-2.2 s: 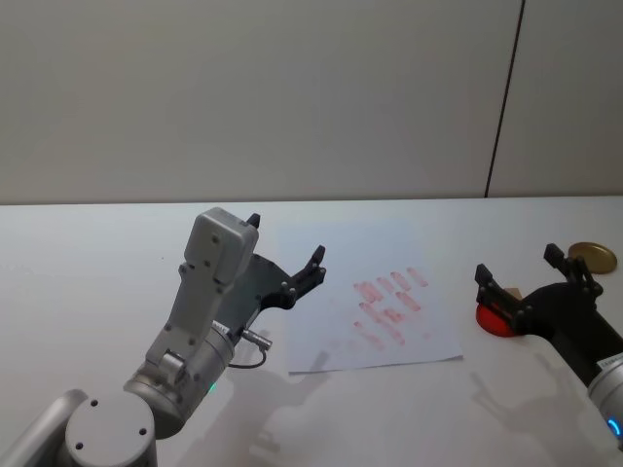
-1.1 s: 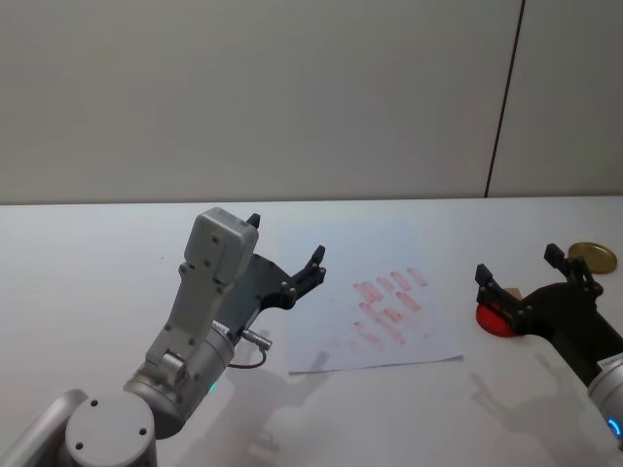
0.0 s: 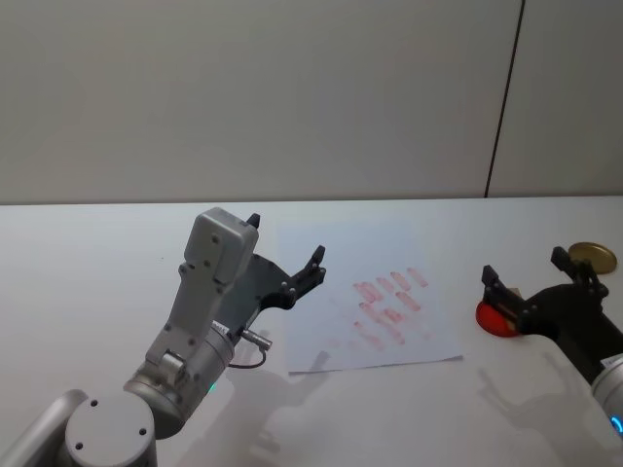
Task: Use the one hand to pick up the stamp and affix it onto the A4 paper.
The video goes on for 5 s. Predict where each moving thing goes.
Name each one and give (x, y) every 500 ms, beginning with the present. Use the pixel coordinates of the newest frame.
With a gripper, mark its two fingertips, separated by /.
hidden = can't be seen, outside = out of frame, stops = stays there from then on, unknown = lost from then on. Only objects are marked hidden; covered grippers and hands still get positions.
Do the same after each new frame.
wooden block stamp: (514, 308) (511, 308) (511, 308) (512, 308) (514, 308) (514, 308) (512, 309) (511, 313) (511, 314) (500, 284) (472, 255)
robot's right gripper: (477, 284)/(540, 265) (499, 282)/(564, 271) (514, 273)/(578, 268) (501, 282)/(561, 278) (484, 295)/(540, 291) (486, 306)/(519, 304) (493, 309)/(506, 308) (495, 316)/(508, 315) (496, 322)/(508, 321) (486, 291)/(499, 289) (455, 252)/(469, 249)

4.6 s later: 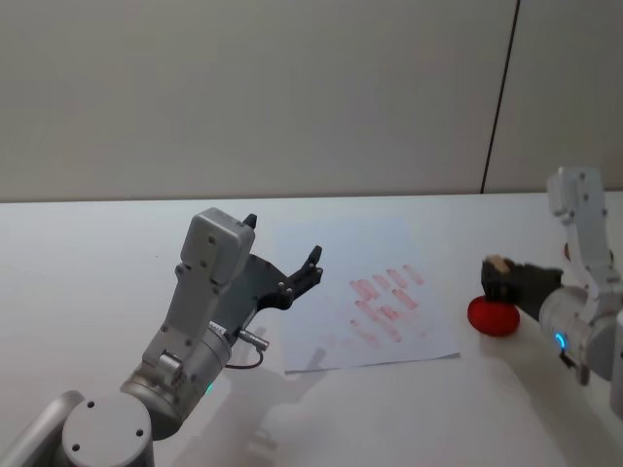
wooden block stamp: (497, 276) (465, 250) (425, 288) (417, 304) (409, 320) (410, 323) (413, 324) (415, 296) (431, 251) (470, 242) (505, 271)
robot's right gripper: (482, 277)/(495, 275) (447, 254)/(459, 250) (408, 291)/(420, 287) (396, 320)/(407, 316) (395, 330)/(406, 326) (399, 339)/(410, 335) (400, 342)/(412, 338) (404, 322)/(415, 317) (407, 253)/(419, 249) (453, 251)/(466, 247) (487, 284)/(500, 281)

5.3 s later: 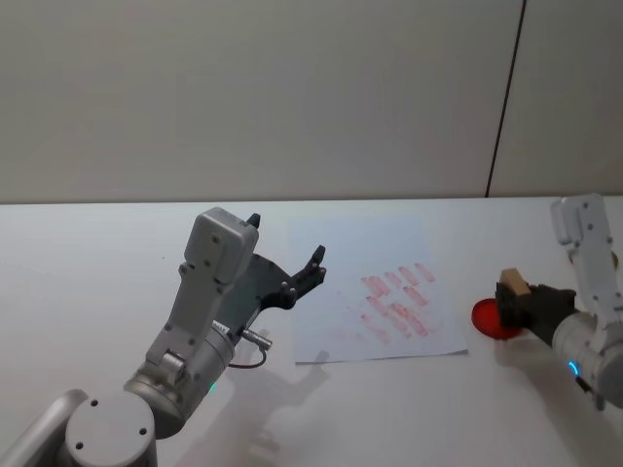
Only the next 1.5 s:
wooden block stamp: (514, 290) (508, 307) (512, 311) (512, 311)
robot's right gripper: (493, 300)/(506, 297) (482, 303)/(512, 296) (477, 280)/(535, 266) unknown

